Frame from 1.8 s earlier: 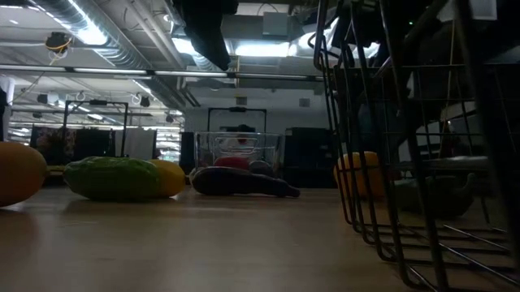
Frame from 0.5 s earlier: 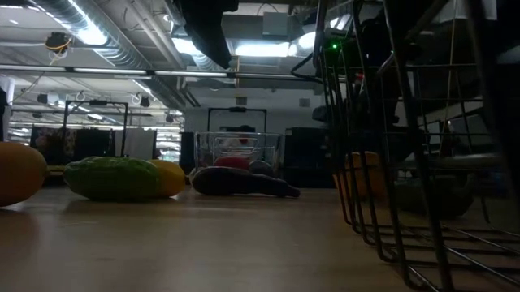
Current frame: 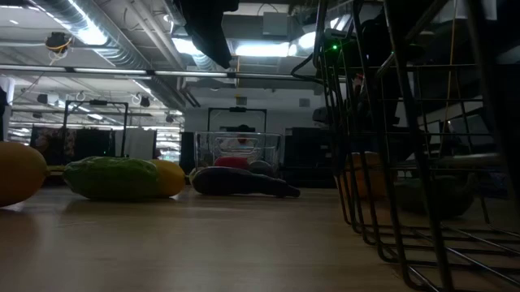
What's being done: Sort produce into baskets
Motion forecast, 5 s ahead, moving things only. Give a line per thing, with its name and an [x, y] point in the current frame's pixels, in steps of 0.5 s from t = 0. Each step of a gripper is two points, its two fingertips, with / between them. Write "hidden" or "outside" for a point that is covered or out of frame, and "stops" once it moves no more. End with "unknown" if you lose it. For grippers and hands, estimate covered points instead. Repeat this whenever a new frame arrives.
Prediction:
orange bell pepper: [362, 174] [362, 174] [315, 117] [278, 81] [256, 95] [242, 122] [241, 129] [239, 135] [232, 165] stops
robot's left gripper: [228, 67]/[229, 60] [221, 61]/[221, 53] [183, 28]/[182, 17] [167, 23]/[164, 9] [191, 0]/outside [207, 15]/outside stops
robot's right gripper: [337, 171]/[382, 181] [341, 171]/[378, 179] [302, 112]/[330, 132] [258, 49]/[273, 70] [246, 81]/[262, 94] [227, 120]/[244, 129] [227, 124]/[245, 130] [227, 124]/[244, 130] [226, 124]/[245, 130] [231, 97]/[248, 106] [278, 51]/[288, 62]

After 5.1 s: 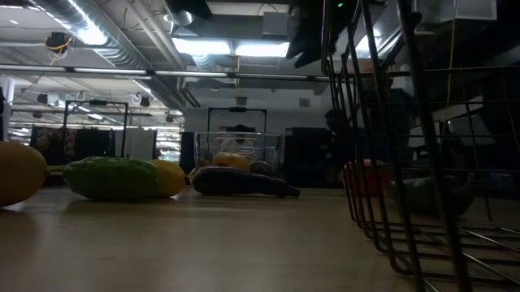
purple eggplant: [240, 182] [240, 182] [240, 182] [240, 182] [240, 182] [240, 182] [240, 182] [238, 182] [236, 182] [246, 163] [253, 112]
yellow lemon: [162, 178] [162, 178] [162, 178] [162, 178] [162, 178] [162, 178] [161, 178] [156, 178] [150, 178] stops
robot's left gripper: [213, 20]/[212, 0] [250, 62]/[250, 50] [266, 137]/[267, 137] [273, 171]/[276, 179] [275, 179]/[278, 190] [274, 181]/[276, 189] [274, 184]/[275, 190] [275, 191]/[274, 196] [275, 188]/[275, 194] [286, 164]/[286, 168] [283, 107]/[285, 108]
robot's right gripper: [290, 48]/[298, 59] [341, 23]/[338, 40] [388, 51]/[381, 68] [398, 99]/[393, 109] [402, 113]/[395, 121] stops

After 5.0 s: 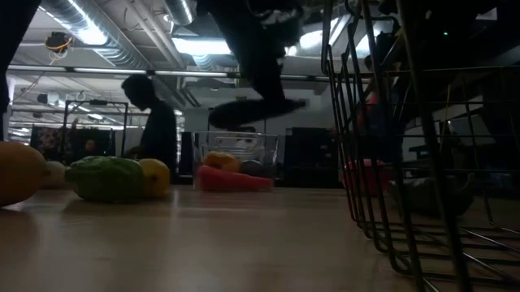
purple eggplant: [253, 112] [237, 119] [222, 127] [223, 142] [224, 152] stops
dark green pepper: [432, 196] [432, 196] [432, 196] [432, 196] [432, 196] [432, 196] [432, 196] [432, 196] [455, 198] [455, 195] [455, 193]
clear plastic bin: [235, 161] [229, 161] [223, 161] stops
robot's left gripper: [283, 107]/[285, 108] [259, 109]/[263, 108] [249, 129]/[252, 128] stops
robot's right gripper: [403, 114]/[396, 122] [403, 114]/[396, 122] [403, 114]/[396, 122] [402, 113]/[395, 121] [406, 110]/[399, 123] [385, 94]/[394, 119] [388, 127]/[412, 150] [383, 155]/[414, 178] [395, 187]/[427, 203] [403, 191]/[421, 200] [407, 193]/[416, 198]

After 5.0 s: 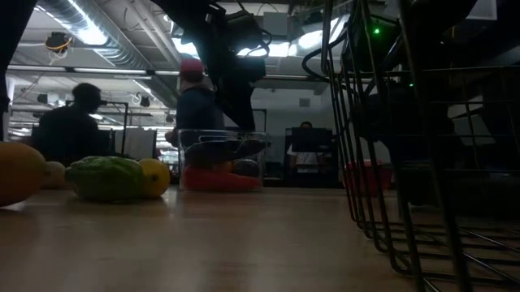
dark green pepper: [455, 193] [435, 175] [370, 140] [294, 109] [268, 114] [241, 120] [242, 125] [242, 129] [242, 134] [242, 134] [239, 158]
robot's left gripper: [248, 130]/[253, 128] [254, 116]/[259, 114] [240, 89]/[244, 84] [197, 39]/[200, 30] [173, 11]/outside stops
robot's right gripper: [407, 193]/[416, 198] [383, 170]/[391, 177] [325, 129]/[330, 137] [261, 75]/[265, 83] [241, 37]/[244, 45] [235, 87]/[240, 92] [236, 101]/[242, 105] [236, 103]/[242, 108] stops

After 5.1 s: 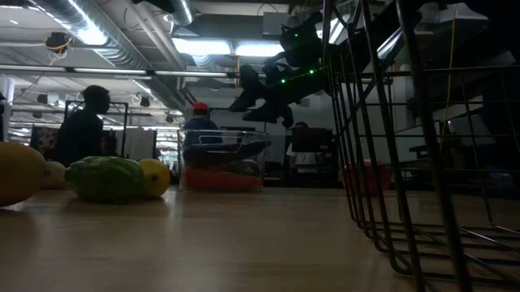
yellow lemon: [150, 178] [150, 178] [150, 178] [150, 178] [150, 178] [150, 178] [150, 178] [150, 178] [156, 179] [167, 179] [173, 177]
robot's left gripper: [174, 12]/outside [174, 12]/outside [164, 18]/[166, 4] [163, 5]/outside [173, 14]/outside [165, 45]/[154, 30] [154, 97]/[142, 89] [153, 138]/[135, 135] [168, 154]/[142, 157] [178, 175]/[153, 181] [176, 177]/[156, 180]
robot's right gripper: [233, 100]/[245, 111] [225, 93]/[243, 112] [224, 92]/[242, 112] [227, 60]/[239, 82] [263, 45]/[269, 71] [315, 18]/[310, 50] [356, 28]/[336, 65] [372, 13]/[344, 59] [366, 20]/[344, 63] stops

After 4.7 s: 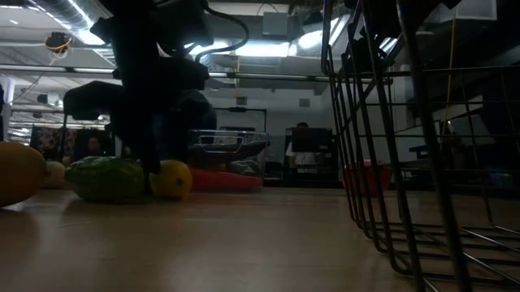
yellow lemon: [171, 179] [174, 176] [178, 173] [198, 159] [250, 108] [309, 34] [362, 12] hidden hidden hidden hidden
robot's left gripper: [179, 176]/[153, 181] [174, 177]/[160, 180] [184, 163]/[173, 163] [199, 153]/[192, 151] [247, 103]/[245, 95] [291, 20]/outside outside [353, 22]/outside [342, 39]/[347, 15] [236, 62]/[236, 46] [182, 83]/[179, 69]
robot's right gripper: [365, 20]/[344, 64] [365, 20]/[344, 64] [365, 20]/[344, 63] [365, 20]/[344, 63] [365, 20]/[343, 63] outside/[330, 29] outside/[326, 14] outside/[326, 14] outside/[323, 29] [344, 10]/[333, 42] [345, 11]/[334, 43]

